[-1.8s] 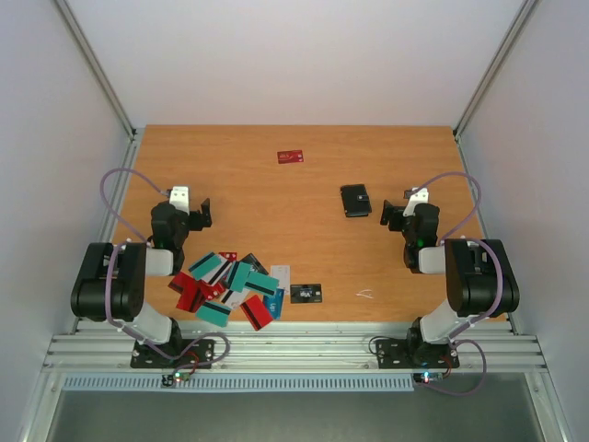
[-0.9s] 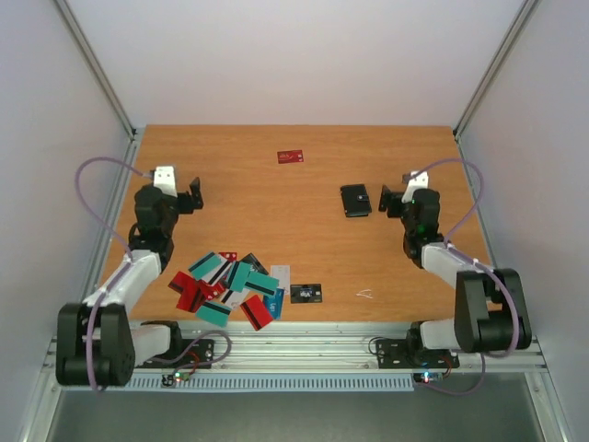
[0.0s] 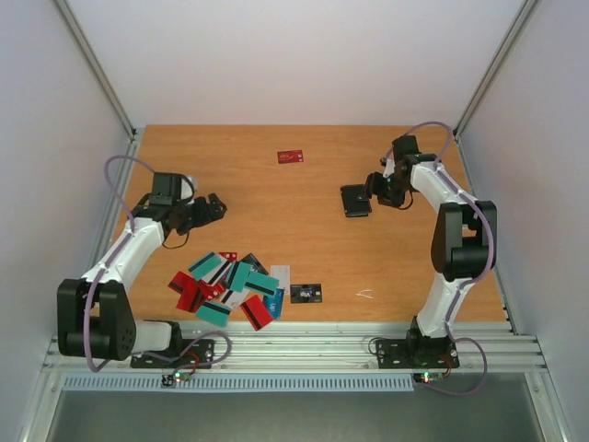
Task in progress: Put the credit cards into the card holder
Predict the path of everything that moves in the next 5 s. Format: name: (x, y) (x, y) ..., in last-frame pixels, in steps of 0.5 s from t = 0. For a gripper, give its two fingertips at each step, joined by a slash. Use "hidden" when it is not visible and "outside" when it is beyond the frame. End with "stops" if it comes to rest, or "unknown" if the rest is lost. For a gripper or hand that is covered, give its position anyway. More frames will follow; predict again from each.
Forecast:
black card holder: (355, 201) (355, 201) (355, 201) (355, 201) (353, 206) (345, 198) (326, 169) (305, 153) (297, 162) (300, 185) (306, 197)
robot's left gripper: (199, 221)/(226, 209) (219, 218)/(243, 209) (224, 221)/(249, 212) (230, 223)/(254, 215) (256, 209)/(274, 197) (283, 199)/(297, 184) (295, 184)/(302, 163) (301, 161)/(298, 143) (292, 154)/(292, 151) (294, 168)/(296, 166) (307, 190)/(310, 190)
robot's right gripper: (361, 198)/(378, 198) (362, 205)/(374, 205) (362, 210)/(370, 210) (366, 208)/(367, 208) (362, 209)/(362, 209) (350, 199)/(351, 199) (334, 162)/(335, 162) (308, 148)/(308, 148) (307, 159)/(310, 161) (323, 191)/(336, 187) (316, 208)/(328, 204)

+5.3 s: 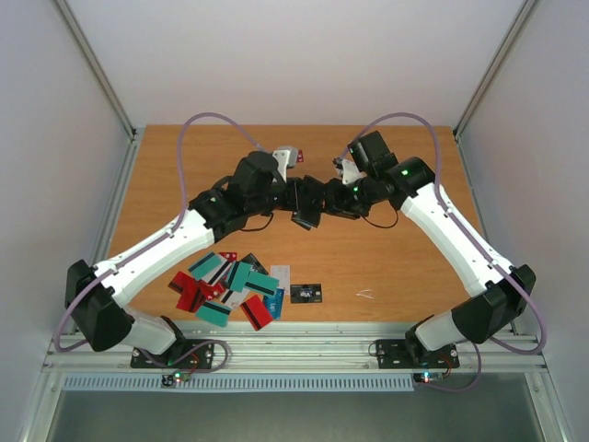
black card holder: (309, 202) (309, 199) (309, 201) (309, 205) (309, 203) (315, 197) (323, 196) (323, 198) (321, 200) stops
robot's left gripper: (309, 189)/(312, 189) (310, 186)/(313, 186) (312, 188)/(315, 188) (310, 195)/(313, 195) (313, 188)/(316, 189) (317, 183)/(320, 183) (326, 183)/(328, 182) (324, 186)/(326, 186) (325, 190)/(328, 190) (327, 195)/(330, 194) (324, 190)/(327, 190)
robot's right gripper: (314, 212)/(325, 209) (310, 207)/(321, 205) (311, 204)/(321, 202) (314, 209)/(321, 207) (318, 215)/(322, 214) (326, 213)/(336, 210) (320, 203)/(332, 202) (324, 203)/(332, 203) (328, 206)/(329, 206) (333, 211)/(333, 211) (352, 219)/(356, 219)

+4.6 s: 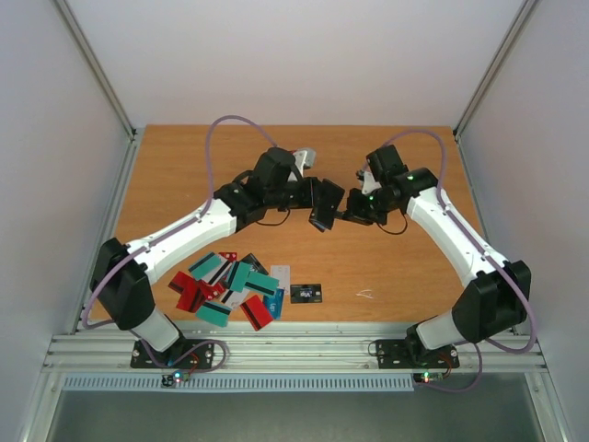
black card holder: (327, 204) (323, 202) (322, 197) (325, 192) (326, 190) (326, 190) (324, 209) (323, 228) (324, 244) (328, 250) (331, 254)
robot's left gripper: (328, 193)/(331, 193) (321, 185)/(323, 185) (321, 185)/(323, 184) (324, 178)/(327, 177) (325, 177)/(327, 176) (326, 175)/(329, 175) (323, 196)/(328, 195) (306, 229)/(325, 225) (298, 238)/(316, 238) (303, 236)/(317, 238) (305, 243)/(322, 246)
robot's right gripper: (345, 217)/(345, 217) (352, 218)/(358, 219) (343, 197)/(350, 198) (339, 204)/(344, 205) (336, 203)/(338, 203) (335, 201)/(335, 201) (340, 219)/(340, 219) (340, 239)/(340, 239) (343, 244)/(343, 244) (356, 255)/(356, 255) (360, 269)/(360, 269)

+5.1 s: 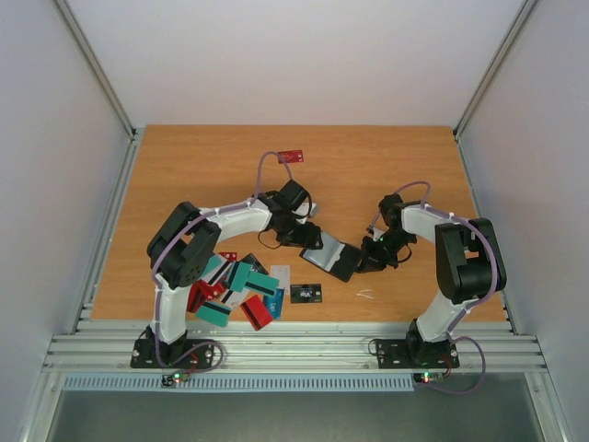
black card holder: (331, 256) (331, 257) (330, 257) (328, 257) (325, 255) (319, 251) stops
robot's left gripper: (305, 246)/(322, 249) (311, 249)/(329, 253) (305, 249)/(327, 256) (307, 251)/(327, 258) (316, 255)/(334, 260) (329, 260)/(344, 263) (335, 251)/(350, 252) (330, 241)/(345, 243) (312, 237)/(330, 242) (263, 264)/(283, 270) (242, 285)/(262, 288)
robot's right gripper: (360, 271)/(360, 271) (358, 271)/(358, 271) (357, 271)/(357, 271) (356, 271)/(356, 271) (353, 270)/(353, 270) (349, 256)/(351, 256) (352, 239)/(361, 240) (345, 229)/(352, 230) (344, 229)/(351, 229) (337, 237)/(343, 238) (320, 269)/(328, 268)

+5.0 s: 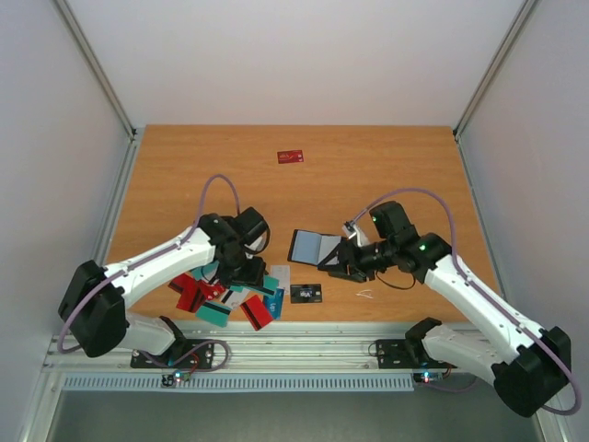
red card with black stripe: (257, 312) (257, 312) (257, 312) (257, 312) (257, 312) (257, 312) (257, 311) (257, 310) (257, 308) (267, 282) (296, 209)
robot's left gripper: (241, 286)/(262, 289) (238, 299)/(256, 302) (240, 299)/(254, 300) (241, 298)/(255, 299) (241, 301)/(252, 302) (243, 302)/(253, 303) (244, 303)/(254, 303) (245, 303)/(255, 304) (244, 300)/(256, 301) (241, 251)/(262, 250) (251, 218)/(268, 213)
robot's right gripper: (320, 272)/(328, 270) (298, 326)/(311, 321) (266, 328)/(281, 325) (262, 330)/(276, 329) (256, 326)/(269, 326) (255, 325)/(264, 326) (258, 323)/(264, 324) (260, 322)/(263, 323) (259, 319)/(259, 319) (268, 295)/(268, 295) (295, 215)/(295, 215)

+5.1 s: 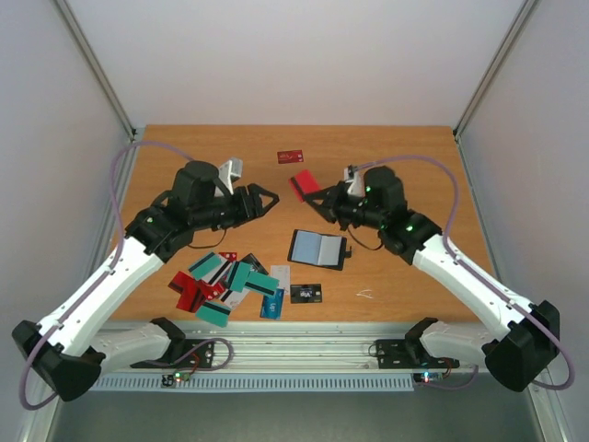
red card with black stripe: (305, 186) (312, 160) (312, 153) (321, 155) (332, 165) (335, 170) (335, 180) (333, 210) (331, 240) (328, 254) (327, 255)
robot's left gripper: (261, 207)/(277, 200) (292, 173)/(299, 164) (303, 155)/(303, 155) (312, 159)/(312, 159) (322, 167)/(322, 167) (327, 169)/(327, 169) (326, 179)/(329, 171) (295, 218)/(303, 216) (295, 242)/(298, 242) (290, 249)/(293, 249) (287, 252)/(290, 253)
robot's right gripper: (305, 199)/(305, 199) (314, 175)/(314, 175) (310, 168)/(311, 169) (344, 176)/(349, 179) (344, 170)/(345, 171) (342, 173)/(342, 174) (341, 181)/(341, 181) (336, 236)/(336, 236) (330, 250)/(330, 250) (331, 257)/(331, 257) (329, 257)/(329, 257)

